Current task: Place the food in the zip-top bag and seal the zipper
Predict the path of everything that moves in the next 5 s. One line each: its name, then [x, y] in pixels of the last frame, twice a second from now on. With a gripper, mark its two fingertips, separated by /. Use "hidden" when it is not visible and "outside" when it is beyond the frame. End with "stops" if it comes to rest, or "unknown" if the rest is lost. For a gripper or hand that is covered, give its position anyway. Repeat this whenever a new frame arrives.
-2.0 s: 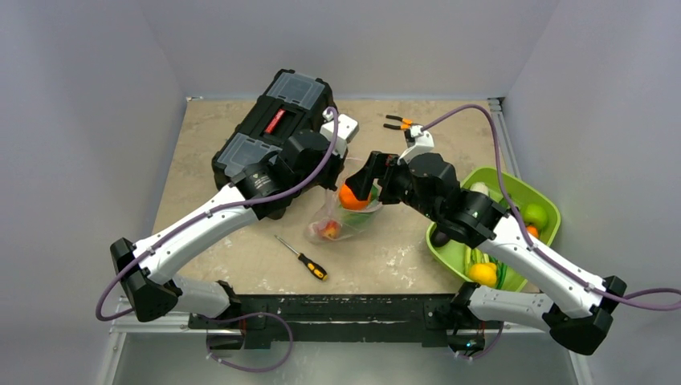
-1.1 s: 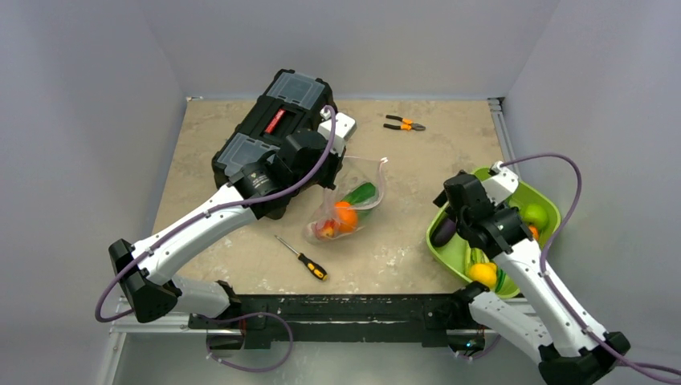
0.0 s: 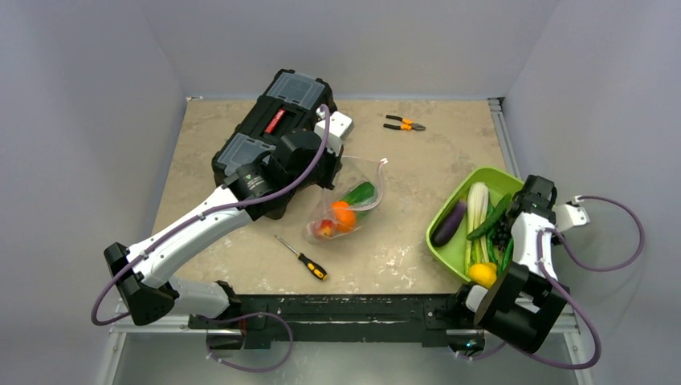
orange-green mango: hidden hidden hidden hidden hidden [419, 150] [381, 161] [356, 175] [351, 203] [349, 212] [349, 213]
robot's right gripper: [526, 229]/[532, 247] [526, 233]/[531, 250] [520, 231]/[530, 256] [521, 232]/[528, 246] [528, 201]/[534, 217] [421, 154]/[432, 158] [338, 179]/[349, 174] [351, 179]/[366, 176] [352, 178]/[375, 175] [425, 171]/[446, 179] [496, 193]/[510, 212]

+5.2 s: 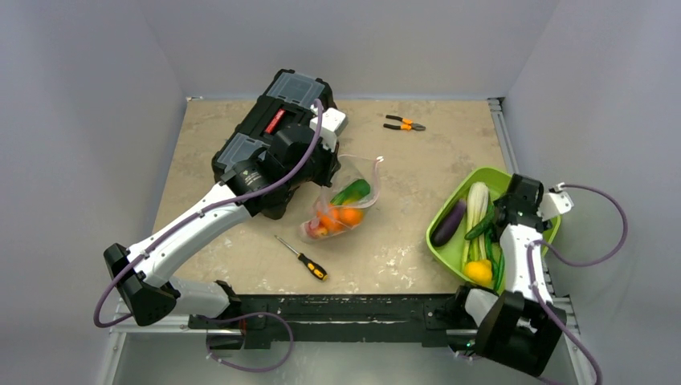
green apple: hidden hidden hidden hidden hidden hidden [473, 173] [387, 180] [341, 192] stops
robot's right gripper: [508, 208]/[517, 227] [527, 199]/[535, 229] [535, 199]/[541, 229] [524, 209]/[529, 233] [529, 212]/[532, 225] [518, 203]/[523, 216] [451, 155]/[462, 162] [358, 199]/[366, 195] [351, 191]/[351, 191] [365, 180]/[374, 180] [379, 193]/[396, 193]

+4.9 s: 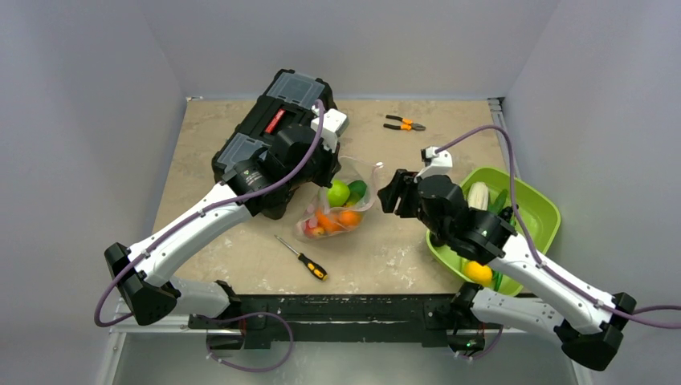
dark grape bunch: [507, 220] [507, 220] hidden hidden hidden hidden [500, 223] [504, 225] [506, 217] [487, 185] [377, 167]
robot's right gripper: [381, 191]/[397, 192] [435, 188]/[450, 195] [484, 206]/[495, 221] [494, 206]/[507, 227] [497, 212]/[506, 231] [506, 223]/[511, 235] [496, 222]/[502, 237] [500, 229]/[504, 240] [509, 227]/[509, 227] [490, 187]/[491, 187] [376, 181]/[376, 180]

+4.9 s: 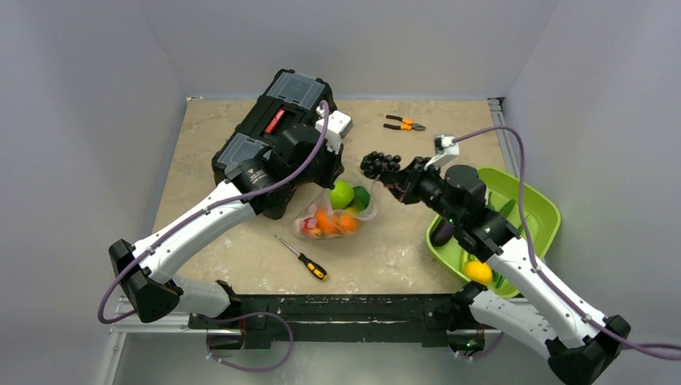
clear zip-top bag: [338, 203] [330, 206] [329, 206] [328, 204] [327, 204] [327, 203] [329, 203] [331, 203] [347, 204] [357, 209] [357, 211]
green apple: [340, 195] [337, 196] [337, 195] [337, 195] hidden [340, 190] [341, 191] [344, 192] [362, 195] [368, 200] [370, 202]
dark grape bunch: [380, 166] [356, 173] [356, 182] [347, 186] [339, 194] [339, 200] [339, 203] [339, 203] [339, 196] hidden hidden
green leafy vegetable: [359, 198] [354, 203] [354, 203] hidden hidden hidden [354, 199] [357, 202] [371, 215] [377, 218] [378, 220]
small red-yellow fruit: [312, 228] [304, 221] [305, 221] [305, 220] [303, 219] [303, 219] [304, 219] [307, 218] [320, 215] hidden hidden
robot's left gripper: [343, 168]/[343, 168] [342, 169]/[342, 169] [342, 169]/[342, 169] [342, 169]/[342, 169] [341, 171]/[341, 171] [341, 171]/[341, 171] [341, 171]/[341, 171] [343, 172]/[343, 172] [358, 179]/[362, 184] [365, 190]/[375, 209] [365, 194]/[365, 194]
robot's right gripper: [384, 176]/[385, 176] [358, 186]/[358, 186] [361, 195]/[361, 195] [346, 193]/[352, 193] [337, 201]/[342, 200] [347, 199]/[361, 198] [363, 193]/[378, 193] [362, 199]/[362, 199] [368, 186]/[368, 186] [378, 189]/[378, 189] [379, 181]/[389, 188]

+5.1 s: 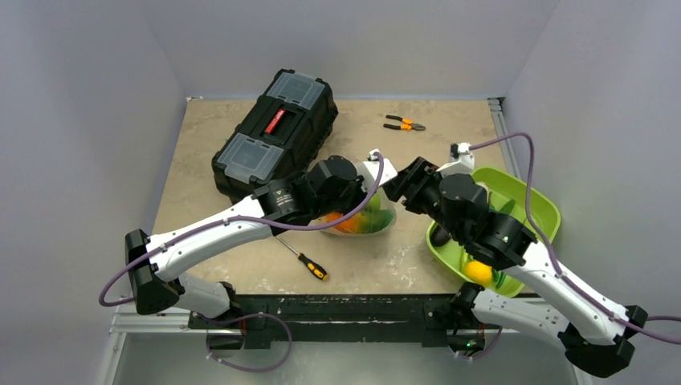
clear zip-top bag: [358, 212] [359, 214] [362, 221] [370, 234] [372, 238] stops
orange fruit: [333, 219] [334, 224] [339, 233] hidden hidden hidden hidden hidden hidden hidden hidden
orange-green mango: [355, 222] [354, 227] [359, 238] [359, 246] [360, 250] stops
green apple: [370, 202] [370, 206] [376, 213] [380, 226] [381, 229] [379, 232] [374, 234] [371, 238] [372, 238] [374, 235] [375, 233]
dark grape bunch: hidden hidden [349, 216] [350, 225] [350, 228] [350, 232] stops
green leafy vegetable: [378, 220] [377, 225] [383, 237] [394, 251] [400, 256] stops
robot's left gripper: [364, 193]/[364, 193] [366, 201]/[366, 201] [363, 204]/[363, 204] [366, 215]/[366, 215] [365, 214]/[365, 214] [368, 207]/[370, 237] [361, 193]/[369, 223] [371, 199]/[373, 225] [376, 211]/[376, 227] [377, 214]/[377, 218] [377, 209]/[377, 211]
robot's right gripper: [383, 178]/[399, 185] [414, 205]/[426, 198] [382, 221]/[398, 200] [377, 224]/[388, 203] [380, 214]/[380, 214] [372, 215]/[372, 215] [362, 215]/[362, 215] [360, 219]/[360, 219] [359, 222]/[359, 222] [361, 222]/[361, 222] [364, 214]/[364, 214]

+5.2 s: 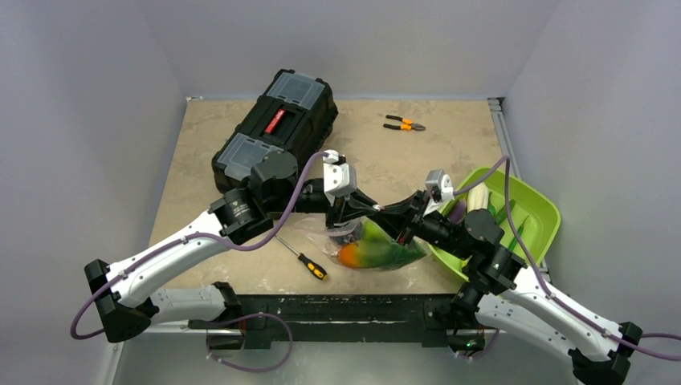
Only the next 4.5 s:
clear zip-top bag: [368, 239] [370, 237] [372, 234] [379, 234] [382, 235] [380, 236] [378, 238] [378, 237] [375, 237] [371, 237]
green apple: [376, 232] [378, 228] [381, 225] [389, 229] [392, 232] [388, 234] [383, 236] [382, 238] [384, 239] [378, 236]
dark grape bunch: [346, 232] [348, 229] [350, 227] [359, 227] [362, 227] [359, 228] [357, 229] [354, 233] [351, 238] [349, 236]
green leafy vegetable: [402, 253] [404, 251] [406, 249] [416, 254] [418, 257] [414, 259] [410, 260] [413, 255] [414, 249] [410, 250]
robot's right gripper: [368, 211]/[368, 211] [370, 205]/[370, 205] [377, 201]/[377, 201] [386, 200]/[386, 200] [397, 194]/[397, 194] [412, 188]/[412, 188] [374, 214]/[389, 196] [363, 219]/[374, 202] [353, 221]/[367, 199] [361, 216]/[362, 214]

